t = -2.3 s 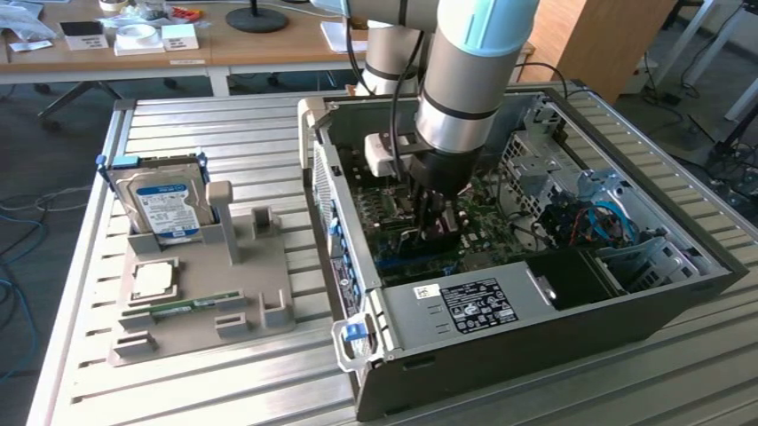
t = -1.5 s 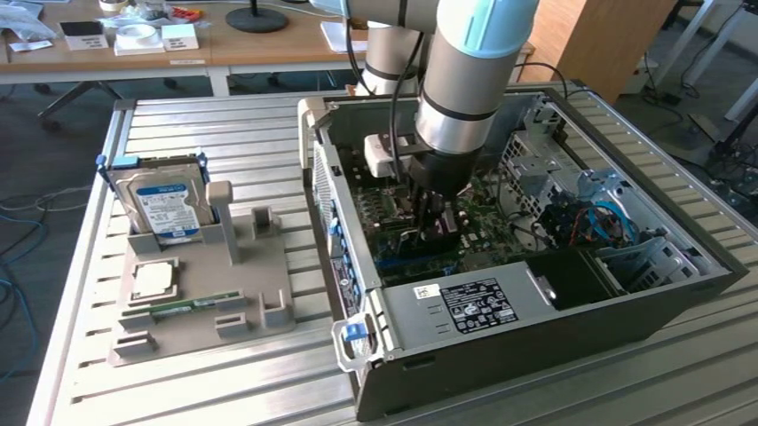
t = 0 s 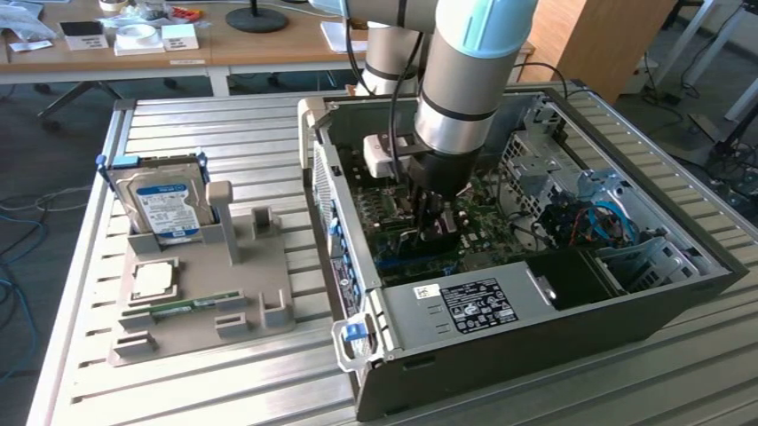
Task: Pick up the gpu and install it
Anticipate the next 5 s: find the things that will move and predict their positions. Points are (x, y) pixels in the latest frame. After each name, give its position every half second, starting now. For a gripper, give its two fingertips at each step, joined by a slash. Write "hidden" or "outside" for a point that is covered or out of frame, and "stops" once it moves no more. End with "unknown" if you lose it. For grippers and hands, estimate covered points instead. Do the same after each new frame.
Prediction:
gripper: (417, 236)/(420, 245) (417, 236)/(420, 245) (415, 233)/(422, 248) (414, 227)/(424, 253) (412, 221)/(427, 256) (412, 220)/(427, 257) (413, 215)/(429, 252) (415, 207)/(431, 244) (417, 197)/(434, 234) (419, 189)/(436, 227) (419, 189)/(436, 226)

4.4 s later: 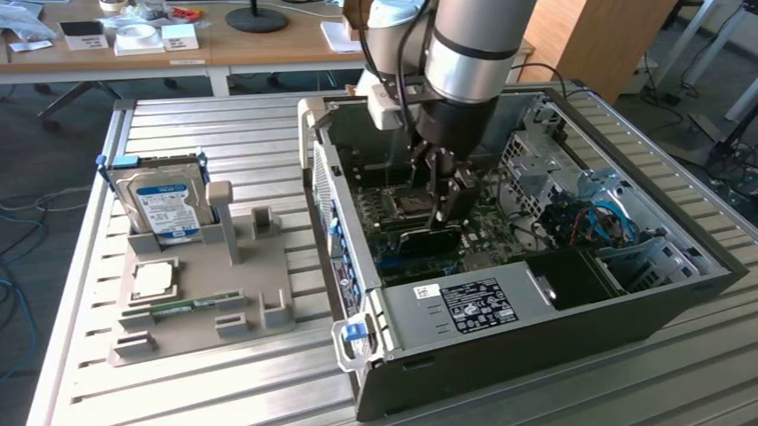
gripper: (419, 190)/(436, 227) (419, 189)/(436, 226) (419, 189)/(436, 226) (419, 187)/(437, 225) (419, 187)/(437, 225) (419, 187)/(437, 225) (420, 188)/(436, 225) (422, 196)/(433, 220) (424, 201)/(430, 216) (427, 208)/(427, 209) (427, 208)/(427, 209)

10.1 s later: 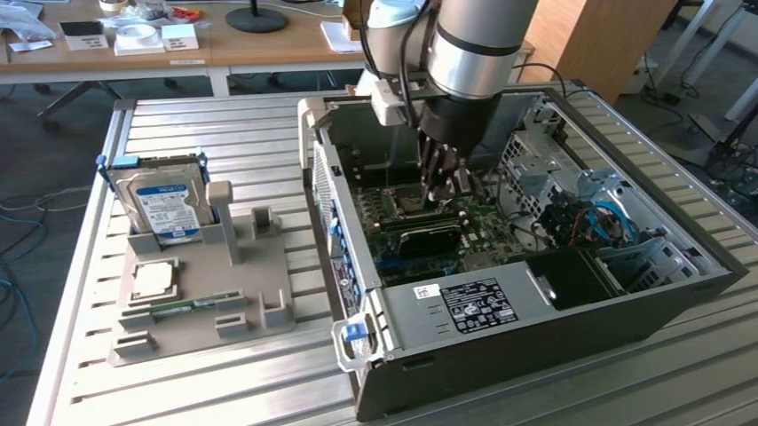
gripper: (429, 207)/(429, 208) (427, 211)/(427, 211) (427, 211)/(427, 211) (425, 211)/(426, 212) (425, 211)/(425, 212) (425, 211)/(425, 212) (424, 213)/(424, 214) (423, 215)/(424, 215) (423, 217)/(423, 217) stops

